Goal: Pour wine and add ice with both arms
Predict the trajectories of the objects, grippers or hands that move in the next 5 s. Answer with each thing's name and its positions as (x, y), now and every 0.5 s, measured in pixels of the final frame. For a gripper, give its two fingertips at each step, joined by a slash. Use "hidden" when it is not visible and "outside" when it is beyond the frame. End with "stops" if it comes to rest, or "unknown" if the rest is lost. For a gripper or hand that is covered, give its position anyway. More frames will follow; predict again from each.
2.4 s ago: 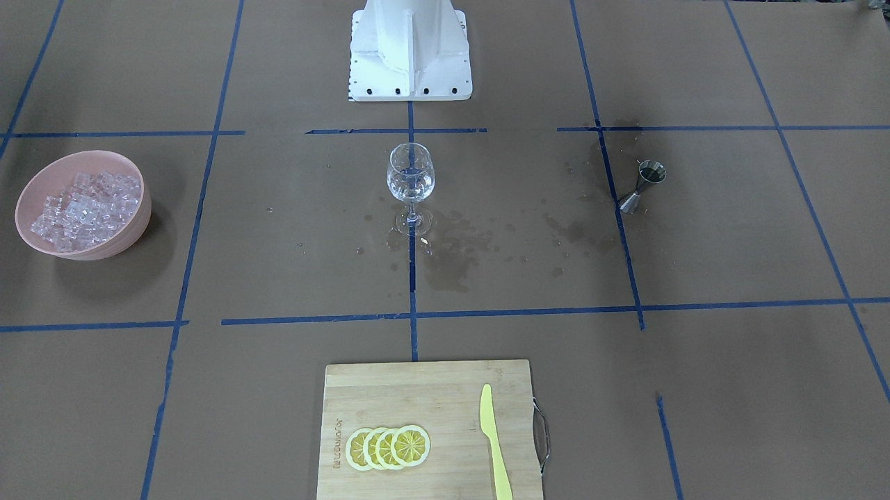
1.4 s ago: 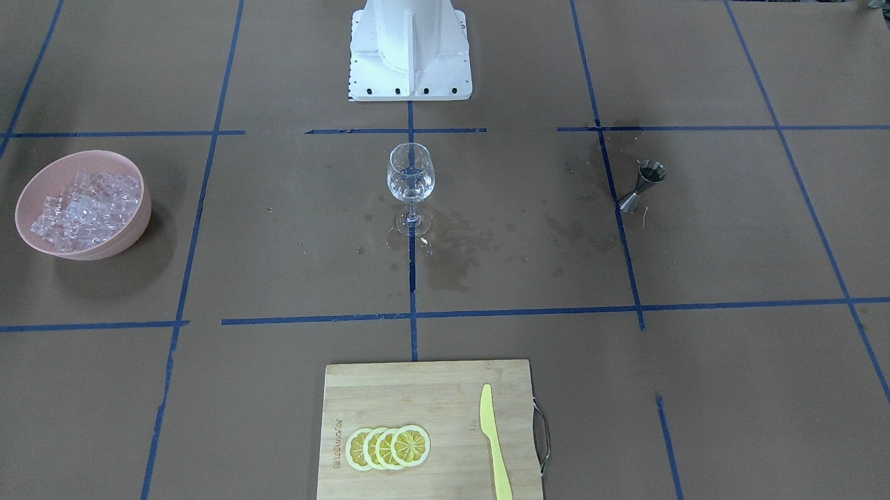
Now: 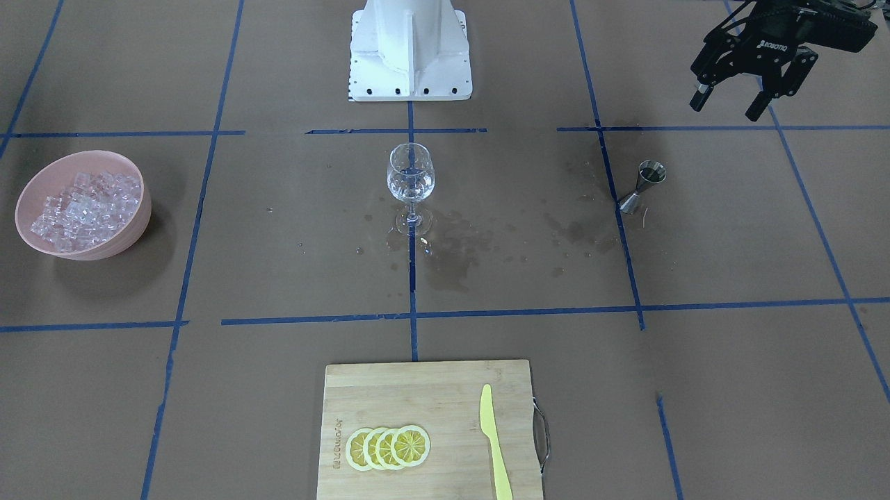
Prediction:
robot's left gripper: (748, 120)/(696, 110) (702, 117)/(655, 113) (669, 109)/(625, 111) (664, 113)/(620, 118) (653, 140)/(611, 145) (639, 152)/(597, 155) (649, 164)/(607, 170) (660, 175)/(619, 182) (657, 189)/(621, 196) (663, 195)/(628, 202) (655, 199)/(622, 207)

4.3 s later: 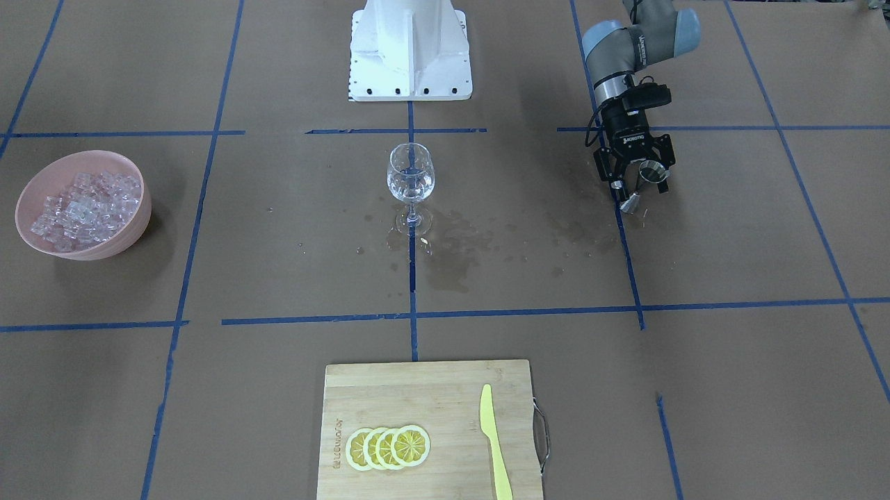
steel jigger: (642, 186) (642, 186) (642, 186) (642, 186) (642, 186) (642, 183) (641, 179) (637, 174) (631, 167) (598, 158) (563, 148)
robot's left gripper: (663, 193)/(627, 201) (657, 198)/(623, 206) (655, 201)/(624, 208) (657, 202)/(630, 208) (654, 204)/(635, 208) (652, 206)/(639, 209) (648, 202)/(639, 204) (647, 197)/(637, 199) (638, 193)/(628, 194) (617, 191)/(605, 193) (576, 186)/(563, 187)

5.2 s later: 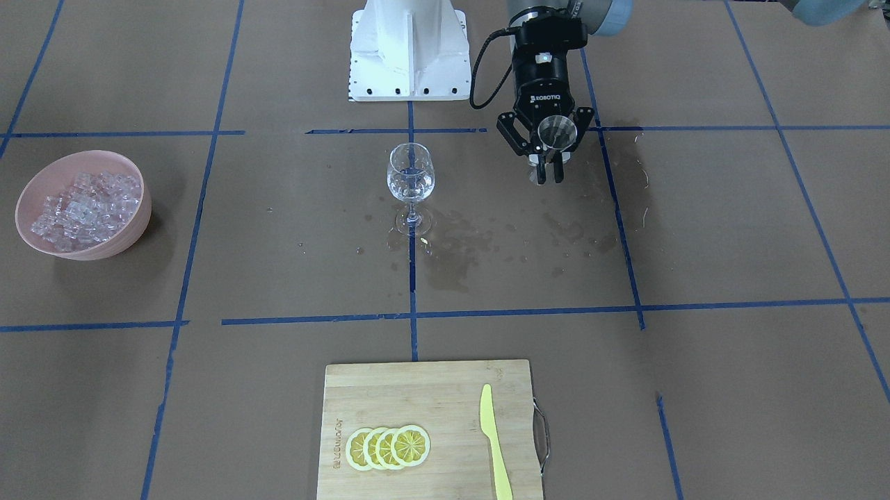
steel jigger: (551, 144) (519, 141) (487, 138) (475, 139) (470, 137) (466, 131) (462, 126) stops
robot's left gripper: (559, 181)/(545, 182) (513, 175)/(499, 174) (490, 176)/(477, 175) (481, 180)/(468, 179) (482, 176)/(468, 175) (474, 166)/(462, 166) (470, 158)/(459, 159) (468, 152)/(458, 154) stops

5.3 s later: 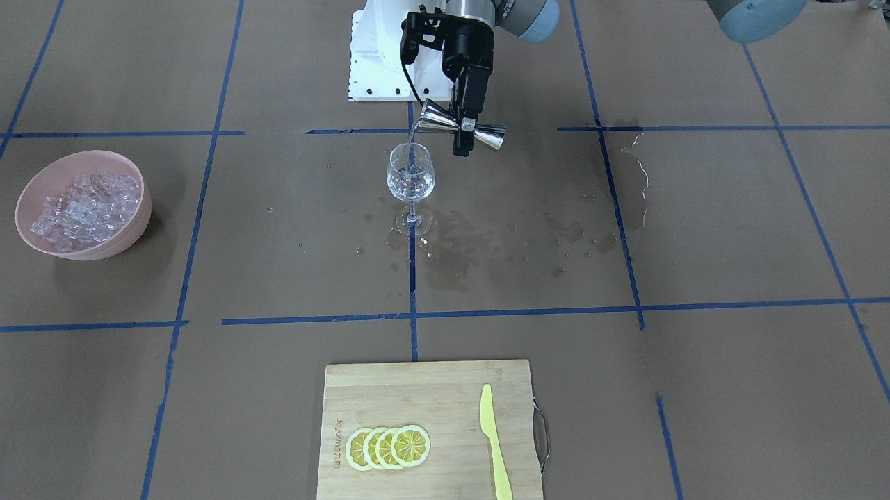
steel jigger: (460, 128) (458, 124) (456, 121) (454, 117) (456, 116) (459, 116) (463, 116) (471, 120) (496, 126) (540, 135) (584, 144)
robot's left gripper: (466, 149)/(462, 155) (468, 147)/(466, 153) (463, 143)/(463, 149) (457, 138)/(457, 145) (464, 141)/(460, 148) (468, 145)/(459, 150) (472, 142)/(460, 145) (477, 148)/(464, 149) (493, 165)/(480, 164) (527, 174)/(513, 173) (577, 177)/(564, 175)
robot's right gripper: outside outside outside outside outside outside outside outside (9, 176)/outside (42, 185)/outside (63, 190)/(4, 191)

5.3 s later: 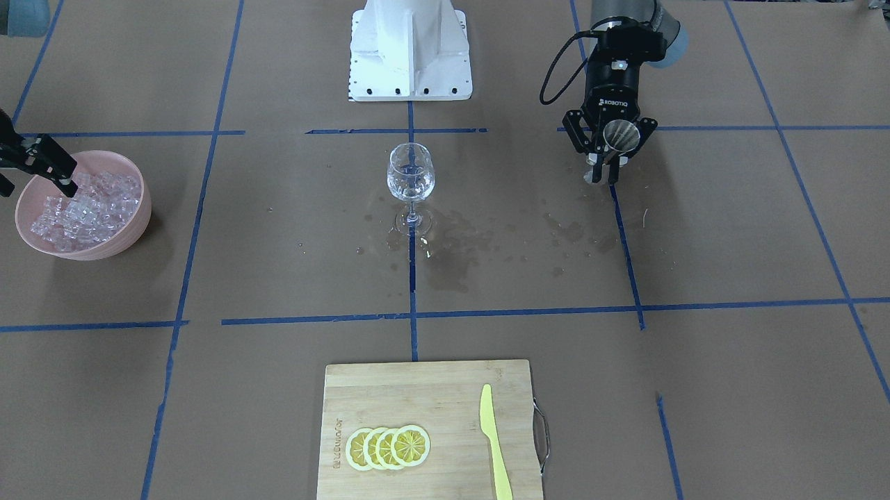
steel jigger: (612, 150) (647, 140) (661, 138) (664, 137) (668, 136) (674, 137) (679, 137) (685, 143) (693, 151) (699, 160) (681, 164)
clear ice cube: (79, 208) (79, 208) (79, 208) (79, 208) (79, 208) (79, 208) (79, 208) (76, 203) (70, 194) (64, 184) (71, 176)
robot's left gripper: (612, 183)/(599, 181) (647, 173)/(633, 172) (663, 170)/(649, 169) (664, 169)/(651, 168) (666, 168)/(652, 167) (670, 169)/(657, 168) (678, 170)/(665, 169) (686, 172)/(673, 171) (698, 181)/(686, 180) (703, 187)/(692, 187) (692, 186)/(682, 186)
robot's right gripper: (74, 195)/(16, 195) (82, 206)/(27, 205) (93, 214)/(41, 214) (105, 209)/(55, 208) (103, 211)/(63, 209) (101, 213)/(67, 212) (91, 214)/(79, 214) (89, 202)/(77, 202) (78, 195)/(65, 195) (79, 185)/(66, 185) (85, 175)/(73, 176)

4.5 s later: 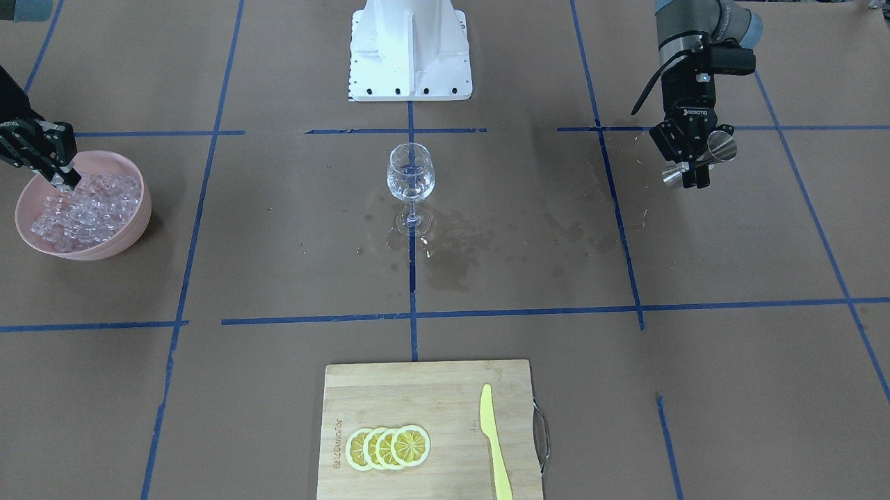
steel jigger: (699, 160) (682, 164) (665, 168) (659, 175) (653, 182) (650, 186) stops
clear ice cube: (64, 185) (71, 176) (78, 168) (80, 165) stops
robot's left gripper: (703, 188)/(692, 187) (693, 186)/(683, 186) (667, 196)/(657, 196) (663, 202)/(653, 202) (656, 207)/(646, 207) (654, 208)/(644, 208) (656, 208)/(645, 209) (660, 208)/(640, 208) (670, 202)/(627, 204) (669, 198)/(624, 199) (673, 190)/(628, 190)
robot's right gripper: (78, 185)/(66, 186) (85, 176)/(73, 177) (91, 167)/(79, 168) (97, 161)/(85, 163) stops

